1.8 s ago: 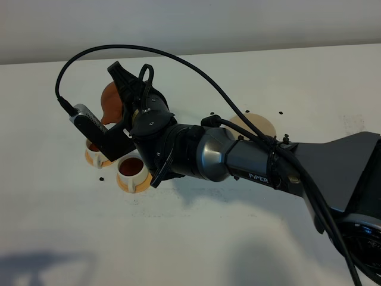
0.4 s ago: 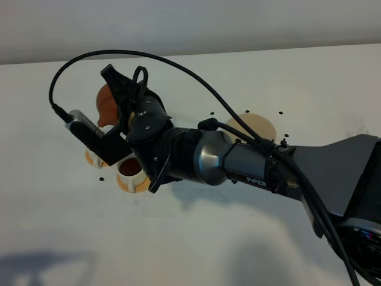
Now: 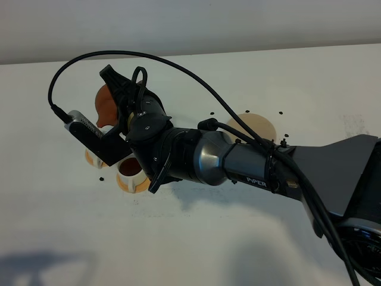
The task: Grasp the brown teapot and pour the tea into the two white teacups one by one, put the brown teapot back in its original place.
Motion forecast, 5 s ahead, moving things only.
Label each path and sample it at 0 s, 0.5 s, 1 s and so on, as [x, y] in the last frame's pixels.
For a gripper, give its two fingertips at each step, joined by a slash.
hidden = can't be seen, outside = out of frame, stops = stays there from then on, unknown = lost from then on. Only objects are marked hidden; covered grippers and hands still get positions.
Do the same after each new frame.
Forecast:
brown teapot: [117, 105] [117, 105] [118, 107] [114, 104] [112, 103] [126, 108] [140, 100] [153, 92] [203, 92] [253, 111] [251, 118]
black robot gripper: [138, 101]/[135, 95] [138, 101]/[135, 95] [139, 102]/[136, 97] [134, 104]/[134, 99] [133, 108]/[135, 102] [146, 115]/[149, 109] [158, 108]/[162, 103] [171, 101]/[175, 96] [219, 103]/[223, 99] [265, 127]/[270, 125] [261, 135]/[266, 133]

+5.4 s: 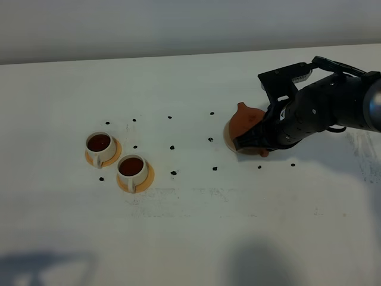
black robot gripper: [260, 146]/[266, 144] [258, 142]/[263, 140] [257, 145]/[263, 142] [263, 147]/[279, 139] [310, 145]/[329, 136] outside outside outside outside outside outside

